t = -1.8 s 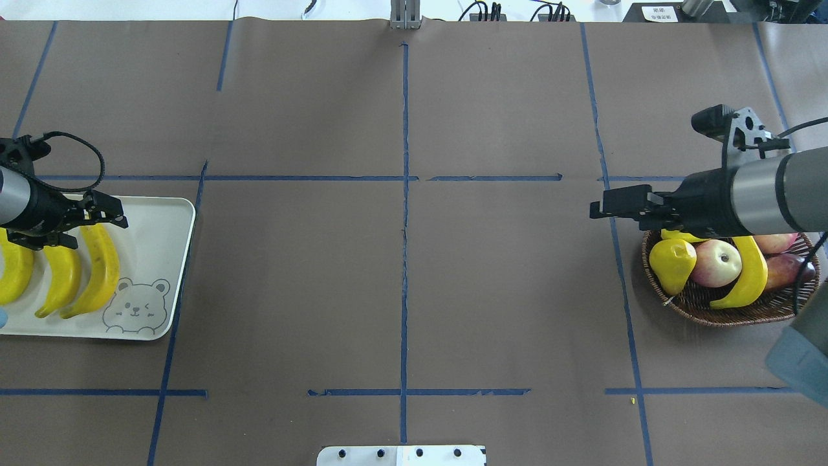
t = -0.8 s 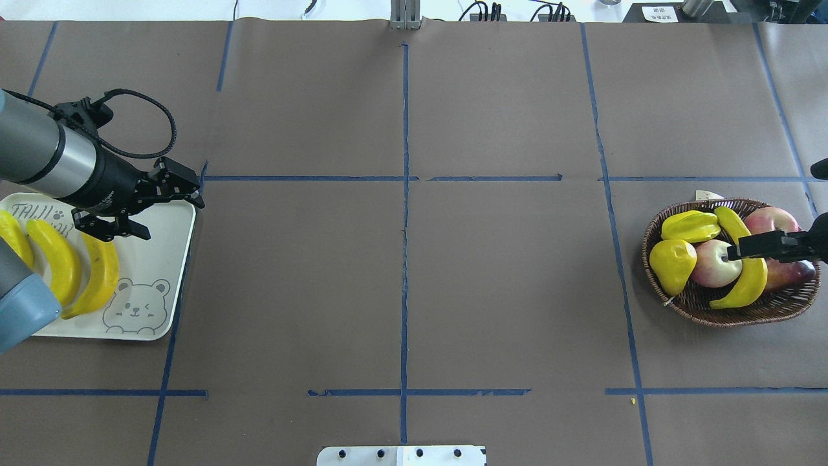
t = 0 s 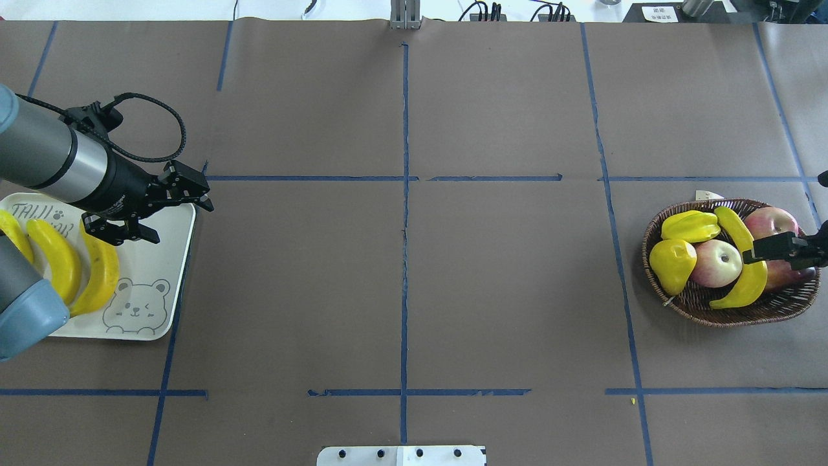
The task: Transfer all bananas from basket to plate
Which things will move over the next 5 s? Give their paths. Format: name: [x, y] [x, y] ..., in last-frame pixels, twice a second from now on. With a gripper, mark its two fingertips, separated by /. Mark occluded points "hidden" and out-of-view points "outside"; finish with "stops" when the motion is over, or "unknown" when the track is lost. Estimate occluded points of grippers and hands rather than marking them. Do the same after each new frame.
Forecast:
yellow banana: [747, 260] [747, 260] [747, 260] [747, 260] [749, 260] [748, 260] [759, 246] [783, 199] [698, 147] [600, 150] [518, 187]
pale pink-green apple: [715, 263] [715, 263] [715, 263] [715, 263] [717, 264] [706, 262] [697, 260] stops
red-orange mango: [781, 272] [781, 272] [778, 272] [775, 272] [771, 272] [758, 272] [749, 272] stops
robot's left gripper: [160, 236]/[209, 207] [161, 235]/[211, 206] [161, 234]/[210, 206] [161, 234]/[211, 206] [161, 234]/[211, 205] [161, 234]/[210, 206] [161, 234]/[210, 206] [165, 236]/[215, 208] [204, 234]/[254, 207] [257, 219]/[304, 187] [336, 212]/[377, 171]
robot's right gripper: [744, 258]/[788, 263] [744, 260]/[788, 265] [738, 267]/[782, 272] [738, 271]/[781, 276] [740, 274]/[776, 278] [734, 278]/[759, 281] [743, 269]/[757, 271] [779, 225]/[791, 228] [697, 159]/[708, 164] [529, 175]/[542, 181] [427, 235]/[442, 239]

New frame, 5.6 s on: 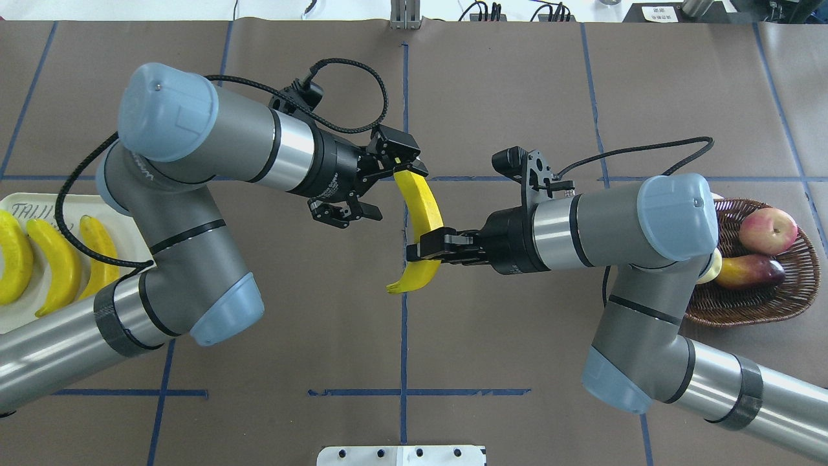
yellow banana: [422, 232] [422, 231] [423, 232] [393, 226] [321, 221] [238, 232] [155, 242] [140, 253] stops
robot's left gripper: [381, 212]/[423, 173] [403, 226]/[443, 190] [420, 216]/[436, 202] [415, 209]/[429, 196] [290, 195]/[304, 185] [166, 223]/[182, 216] [146, 231]/[162, 225] [129, 230]/[150, 223] [77, 224]/[132, 213] outside/[35, 191] outside
robot's right gripper: [409, 253]/[424, 256] [408, 254]/[424, 257] [408, 254]/[428, 257] [411, 247]/[453, 254] [456, 196]/[503, 211] [573, 133]/[622, 144] [702, 130]/[749, 127] [772, 129]/[818, 122] outside outside outside

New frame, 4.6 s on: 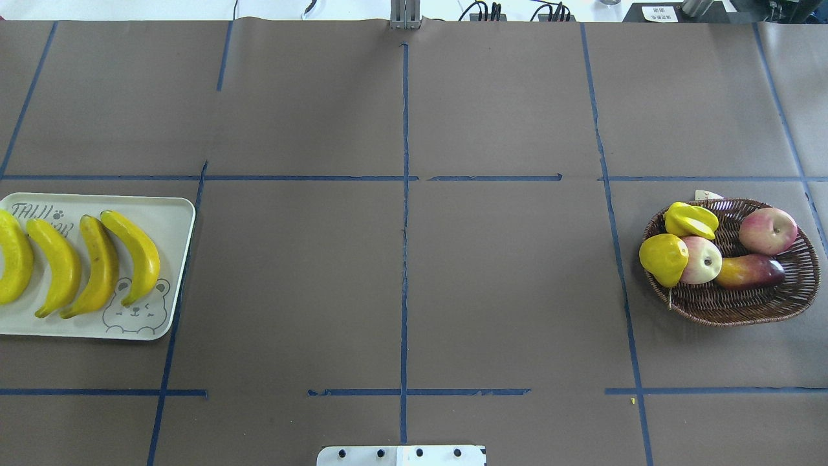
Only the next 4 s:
robot's left gripper: outside/[1, 188] outside outside outside outside outside outside stops

